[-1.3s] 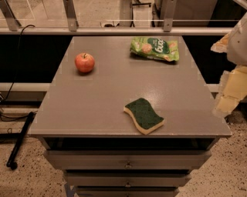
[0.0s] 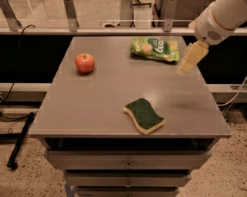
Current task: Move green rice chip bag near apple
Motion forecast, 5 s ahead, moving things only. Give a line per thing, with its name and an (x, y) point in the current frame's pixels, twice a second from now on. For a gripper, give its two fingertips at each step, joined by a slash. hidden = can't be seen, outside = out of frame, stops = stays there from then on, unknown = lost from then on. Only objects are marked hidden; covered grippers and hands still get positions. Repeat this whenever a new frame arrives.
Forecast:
green rice chip bag: (155, 49) (155, 49) (155, 49) (155, 49) (153, 49) (150, 49) (150, 48) (151, 48) (146, 48) (139, 49) (132, 50)
robot gripper: (180, 73)/(190, 26) (166, 68)/(178, 28) (151, 62)/(166, 30) (141, 59)/(157, 33) (139, 58)/(152, 37) (138, 56)/(147, 40) (140, 52)/(145, 41) (142, 50)/(145, 41) (137, 50)/(140, 42) (130, 52)/(133, 43) (123, 54)/(125, 45)

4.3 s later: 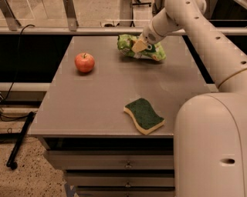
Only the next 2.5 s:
green rice chip bag: (141, 48) (134, 50) (129, 52) (126, 53) (123, 55) (122, 56)
robot gripper: (132, 51)/(135, 43) (125, 53)/(128, 45) (121, 55)/(123, 47) (117, 57)/(120, 48) (115, 59)/(118, 50) (111, 69)/(120, 44)

